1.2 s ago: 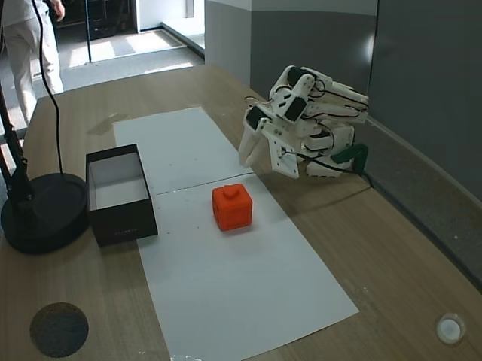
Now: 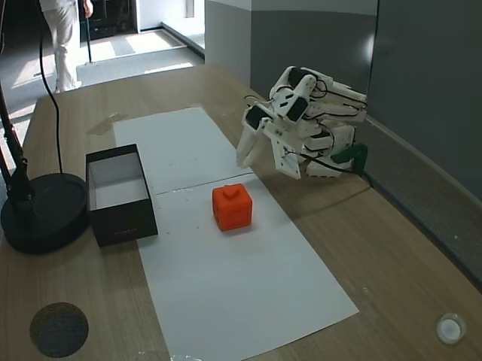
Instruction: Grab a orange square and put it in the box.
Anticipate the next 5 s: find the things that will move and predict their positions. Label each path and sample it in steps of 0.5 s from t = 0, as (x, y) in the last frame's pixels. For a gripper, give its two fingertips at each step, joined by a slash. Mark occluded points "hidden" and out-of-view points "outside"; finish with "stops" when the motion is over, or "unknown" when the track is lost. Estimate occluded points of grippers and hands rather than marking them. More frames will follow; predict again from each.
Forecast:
orange cube block: (232, 207) (232, 207) (232, 207) (229, 207) (221, 207) (223, 205) (182, 185) (142, 165) (117, 159) (116, 176) (115, 193)
white robot gripper: (238, 165)/(244, 168) (216, 137)/(240, 159) (225, 149)/(250, 160) (224, 200)/(254, 186) (202, 211)/(237, 196) (211, 207)/(233, 194) (169, 183)/(194, 176) (127, 158)/(155, 159) (123, 133)/(149, 137) (177, 107)/(193, 110) (231, 81)/(238, 83)

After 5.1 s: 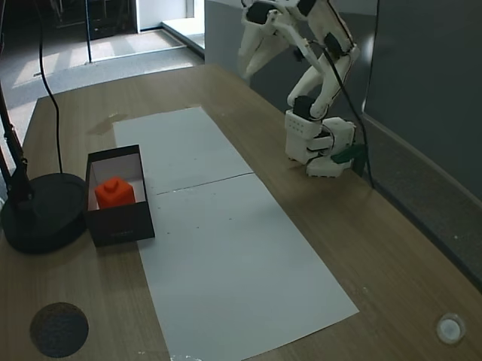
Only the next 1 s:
white robot gripper: (242, 76)/(247, 77) (254, 92)/(257, 96) (238, 112)/(241, 117)

